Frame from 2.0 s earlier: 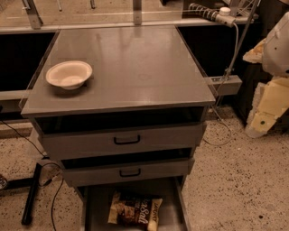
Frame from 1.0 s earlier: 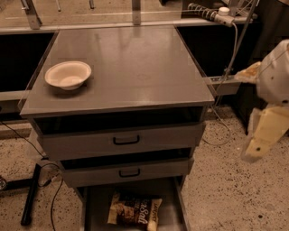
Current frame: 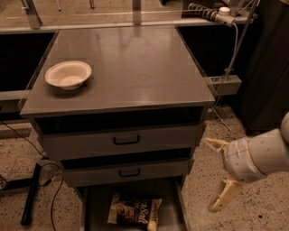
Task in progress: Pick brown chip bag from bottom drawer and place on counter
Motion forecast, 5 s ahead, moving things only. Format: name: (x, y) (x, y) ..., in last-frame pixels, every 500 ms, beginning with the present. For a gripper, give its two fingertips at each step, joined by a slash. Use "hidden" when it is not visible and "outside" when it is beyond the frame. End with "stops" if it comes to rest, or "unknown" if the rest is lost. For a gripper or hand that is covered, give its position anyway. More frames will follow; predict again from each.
robot gripper: (205, 140)/(211, 210) (201, 147)/(207, 212) (196, 151)/(201, 212) (186, 158)/(190, 214) (180, 166)/(180, 219) (178, 169)/(177, 220) (176, 172)/(175, 222) (170, 180)/(167, 229) (170, 178)/(163, 224) (171, 175)/(159, 218) (168, 174)/(158, 218)

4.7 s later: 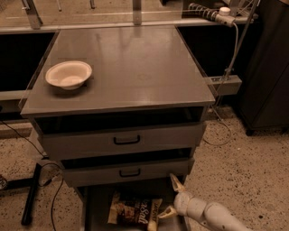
robot gripper: (171, 174)/(158, 217) (167, 174)/(158, 218) (161, 178)/(159, 223) (157, 183)/(159, 228) (157, 185)/(157, 229) (154, 188)/(151, 229) (152, 192)/(145, 229) (149, 194)/(140, 229) (147, 196)/(138, 229) (146, 199)/(138, 226) (143, 203)/(138, 222)

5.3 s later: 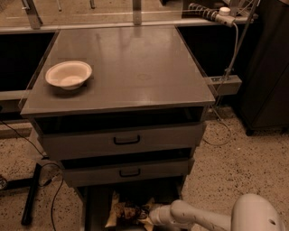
brown chip bag: (132, 212) (132, 214) (138, 214) (149, 214) (155, 213) (162, 197) (170, 183) (169, 178) (168, 173) (170, 153) (172, 134)
robot gripper: (142, 208)/(139, 220) (142, 208)/(140, 220) (149, 207)/(148, 220) (160, 207)/(159, 221) (166, 206)/(164, 221) (174, 189)/(173, 204) (183, 173)/(183, 189) (183, 167)/(183, 183) (182, 161)/(182, 176) (185, 141)/(185, 157) (187, 121)/(188, 137)

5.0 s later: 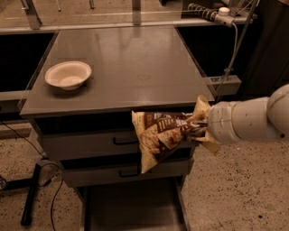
brown chip bag: (172, 134) (174, 116) (180, 108) (175, 93) (171, 78) (158, 64) (153, 58) (151, 60) (149, 61) (151, 60) (155, 58)
robot gripper: (187, 121)/(188, 137) (194, 103)/(194, 120) (200, 93)/(200, 111) (194, 79)/(193, 96) (189, 65)/(186, 80) (175, 52)/(171, 66) (169, 49)/(164, 61) (167, 52)/(162, 64) (166, 53)/(161, 65) (169, 49)/(160, 70) (177, 36)/(156, 85)

